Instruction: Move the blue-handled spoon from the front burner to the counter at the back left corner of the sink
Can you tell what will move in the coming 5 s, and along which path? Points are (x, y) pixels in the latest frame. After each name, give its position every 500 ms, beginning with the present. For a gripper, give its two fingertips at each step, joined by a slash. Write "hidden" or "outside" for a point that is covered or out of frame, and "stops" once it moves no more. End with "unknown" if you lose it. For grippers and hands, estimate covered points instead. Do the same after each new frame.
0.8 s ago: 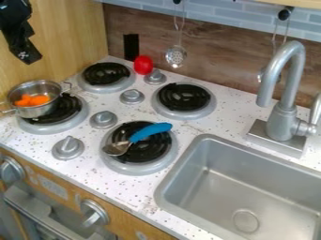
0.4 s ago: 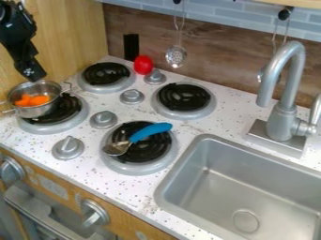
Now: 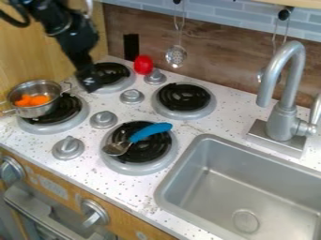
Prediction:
blue-handled spoon: (137, 138) (137, 138) (137, 138) (138, 138) (138, 138) (138, 137) (138, 137) (138, 137) (140, 134) (155, 118) (168, 109)
black robot gripper: (89, 90)/(96, 89) (111, 97)/(123, 104) (133, 104)/(151, 120) (143, 109)/(162, 128) (145, 113)/(163, 133) (146, 118)/(163, 137) (149, 122)/(164, 140) (152, 128)/(161, 139) (155, 125)/(162, 132) (167, 108)/(174, 113) (176, 100)/(184, 103)

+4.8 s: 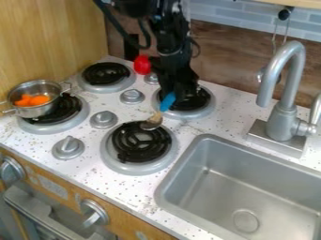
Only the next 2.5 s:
blue-handled spoon: (165, 108) (172, 111) (181, 116) (193, 123) (204, 130) (204, 131)
black robot gripper: (174, 98)/(182, 102) (179, 102)/(188, 106) (186, 108)/(196, 112) (197, 115)/(208, 120) (209, 122)/(219, 127) (205, 122)/(223, 131)

